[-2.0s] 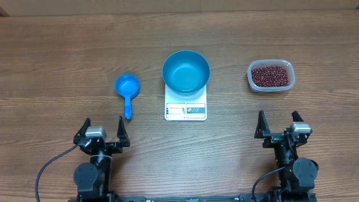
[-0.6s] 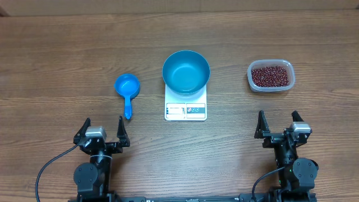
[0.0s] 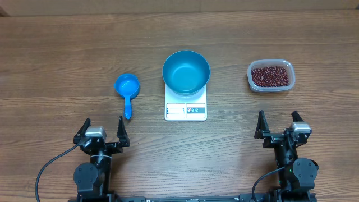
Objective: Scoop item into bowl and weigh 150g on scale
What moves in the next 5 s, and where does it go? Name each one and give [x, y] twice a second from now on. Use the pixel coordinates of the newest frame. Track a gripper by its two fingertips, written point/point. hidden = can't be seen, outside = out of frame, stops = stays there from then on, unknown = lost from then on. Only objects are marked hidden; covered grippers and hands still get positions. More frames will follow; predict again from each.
robot's left gripper: [91, 119]/[121, 118] [91, 119]/[121, 118] [91, 119]/[121, 118] [91, 119]/[121, 118] [91, 119]/[121, 118] [91, 119]/[121, 118] [92, 119]/[122, 118] [94, 124]/[123, 123] [87, 108]/[119, 107] [84, 86]/[116, 83] [89, 83]/[119, 82]

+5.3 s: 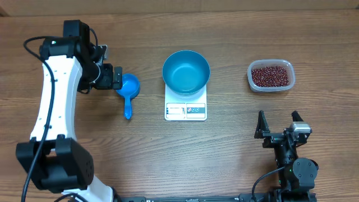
robot's left gripper: [94, 87]/[122, 85] [97, 86]/[124, 84] [97, 82]/[124, 80] [96, 80]/[123, 79] [98, 81]/[124, 80] [105, 93]/[129, 91] [105, 92]/[129, 90] [105, 92]/[129, 90] [105, 88]/[129, 87] stops

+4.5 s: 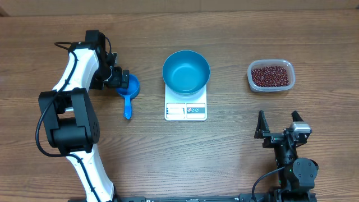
blue measuring scoop: [127, 92] [127, 92] [127, 92] [125, 93] [124, 94] [121, 76] [141, 77] [161, 84] [175, 91] stops
robot's left gripper: [104, 88]/[128, 86] [104, 88]/[128, 87] [108, 88]/[123, 87] [115, 88]/[115, 88] [115, 89]/[115, 89] [111, 76]/[111, 76] [123, 83]/[123, 83] [157, 96]/[158, 96] [159, 102]/[159, 102] [158, 103]/[158, 103] [156, 103]/[156, 102]
robot's right gripper: [262, 112]/[293, 112] [262, 112]/[293, 112] [262, 112]/[293, 112] [262, 112]/[293, 112] [262, 112]/[293, 112] [262, 112]/[293, 112] [262, 112]/[293, 112] [262, 112]/[293, 112] [260, 110]/[290, 106] [243, 104]/[265, 95] [225, 84]/[226, 82]

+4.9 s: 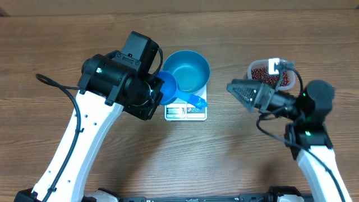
blue measuring scoop: [173, 91] [172, 89] [171, 88] [172, 88] [173, 88] [174, 88] [175, 88] [176, 87] [176, 87] [181, 87] [192, 89]
robot's left gripper: [157, 103]/[157, 103] [152, 101]/[152, 101] [159, 101]/[159, 101] [160, 101]/[160, 101] [163, 102]/[163, 102] [164, 103]/[164, 102] [166, 102]/[166, 102] [166, 102]/[166, 102] [163, 117]/[170, 85] [157, 117]/[168, 84] [125, 107]/[151, 82]
robot's right gripper: [228, 85]/[232, 81] [197, 94]/[198, 95] [186, 87]/[189, 90] [190, 80]/[193, 85] [191, 81]/[193, 84] [191, 81]/[193, 84] [191, 83]/[192, 84] [192, 84]/[192, 84] [192, 84]/[192, 84] [197, 82]/[197, 82] [208, 88]/[208, 88]

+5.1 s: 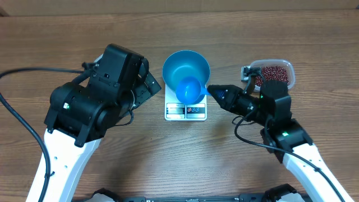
blue measuring scoop: [196, 90] [233, 84] [270, 81] hidden hidden hidden hidden hidden hidden hidden hidden
robot's left gripper: [121, 103]/[150, 81] [109, 95]/[143, 82] [115, 92]/[149, 80] [150, 87]/[178, 93] [181, 101]/[186, 104] [192, 106]/[192, 106] [205, 110]/[205, 110] [198, 117]/[198, 117] [193, 122]/[193, 122] [191, 115]/[191, 115] [191, 113]/[191, 113]
robot's right gripper: [211, 88]/[211, 88] [242, 79]/[242, 79] [274, 83]/[274, 83] [281, 85]/[281, 85] [283, 85]/[283, 85] [283, 85]/[283, 85] [283, 85]/[283, 85] [283, 85]/[283, 85] [283, 85]/[283, 85] [280, 85]/[280, 85] [280, 84]/[280, 84]

